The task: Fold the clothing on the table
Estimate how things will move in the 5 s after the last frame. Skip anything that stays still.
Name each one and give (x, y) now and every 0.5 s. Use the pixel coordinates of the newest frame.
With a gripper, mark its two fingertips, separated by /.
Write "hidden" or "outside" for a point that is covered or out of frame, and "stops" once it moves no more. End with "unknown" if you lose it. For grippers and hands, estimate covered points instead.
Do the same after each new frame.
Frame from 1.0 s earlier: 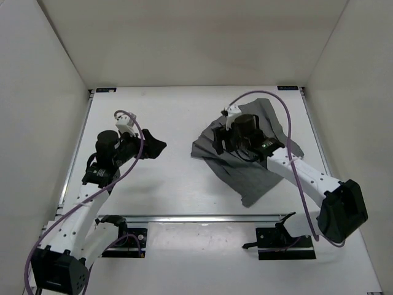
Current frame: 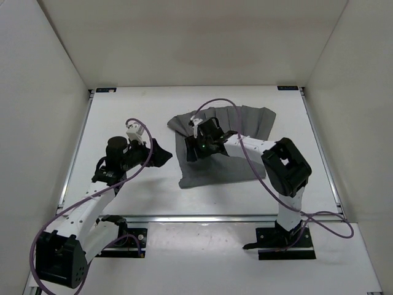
grey pleated skirt: (220, 144) (220, 144) (220, 144) (220, 143) (217, 145) (212, 149) (209, 143) (205, 128) (201, 113) (200, 107) (207, 153)
left gripper: (173, 154)/(163, 164) (181, 178)/(172, 183) (189, 180)/(183, 184) (187, 177)/(183, 180) (179, 156)/(177, 158) (176, 165)/(174, 168) (165, 144)/(163, 147) (155, 106)/(153, 109) (158, 79)/(157, 83) (162, 134)/(160, 136) (165, 176)/(163, 178)
right gripper: (187, 160)/(196, 161) (239, 154)/(244, 160) (249, 166)/(256, 170) (254, 168)/(259, 171) (253, 157)/(258, 164) (237, 181)/(241, 185) (240, 158)/(242, 161) (242, 110)/(244, 113) (235, 76)/(236, 79) (239, 130)/(241, 132) (241, 175)/(243, 177)

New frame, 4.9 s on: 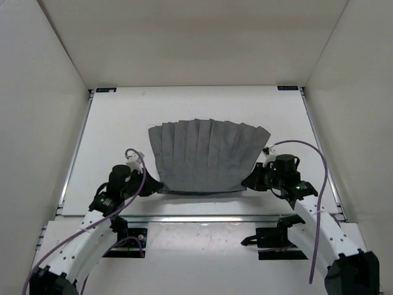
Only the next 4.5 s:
grey pleated skirt: (207, 155) (210, 142) (211, 135) (212, 133) (212, 134) (210, 135) (195, 137) (189, 139) stops
left gripper: (164, 185)/(162, 187) (168, 132)/(166, 135) (171, 130)/(162, 139) (170, 144)/(161, 152) (172, 149)/(164, 155) (171, 153)/(170, 155) (177, 160)/(174, 162) (176, 156)/(169, 163) (168, 151)/(159, 162) (159, 149)/(152, 162)
right gripper: (241, 183)/(243, 186) (245, 134)/(247, 136) (248, 128)/(256, 133) (245, 144)/(256, 151) (248, 144)/(256, 152) (248, 140)/(250, 142) (198, 117)/(200, 120) (180, 138)/(186, 140) (187, 144)/(198, 150) (205, 140)/(220, 151)

